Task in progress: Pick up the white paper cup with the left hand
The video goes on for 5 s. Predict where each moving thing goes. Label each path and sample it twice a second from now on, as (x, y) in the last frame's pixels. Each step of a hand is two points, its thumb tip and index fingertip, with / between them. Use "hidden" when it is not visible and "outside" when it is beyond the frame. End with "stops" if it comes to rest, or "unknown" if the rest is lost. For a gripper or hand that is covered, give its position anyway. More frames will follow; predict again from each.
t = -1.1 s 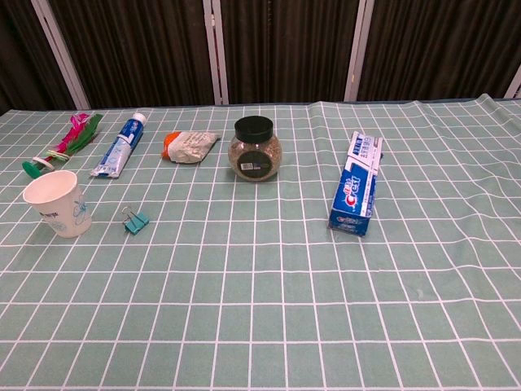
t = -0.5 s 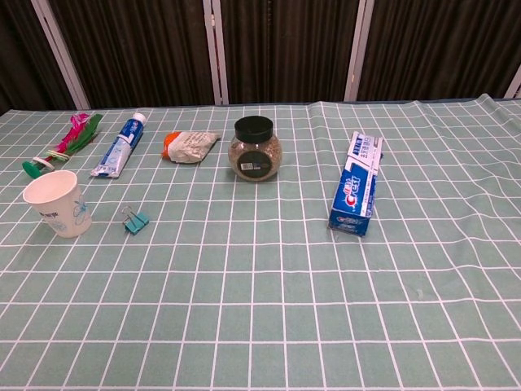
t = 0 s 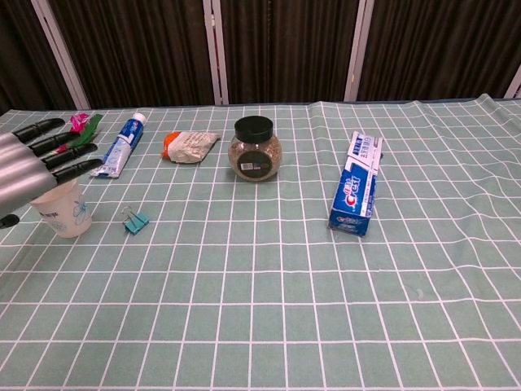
white paper cup: (59, 204) (59, 204) (54, 200) (55, 234) (79, 228) (88, 224) (83, 224) (81, 216) (97, 194) (113, 180) (122, 193)
left robot hand: (19, 218)/(103, 162) (23, 223)/(102, 187) (41, 218)/(68, 182) (46, 254)/(68, 214) (43, 262)/(101, 180) (59, 261)/(139, 198) (79, 261)/(145, 216) (88, 246)/(124, 205) (105, 211)/(115, 174) (110, 171)/(109, 151) (118, 179)/(115, 162)

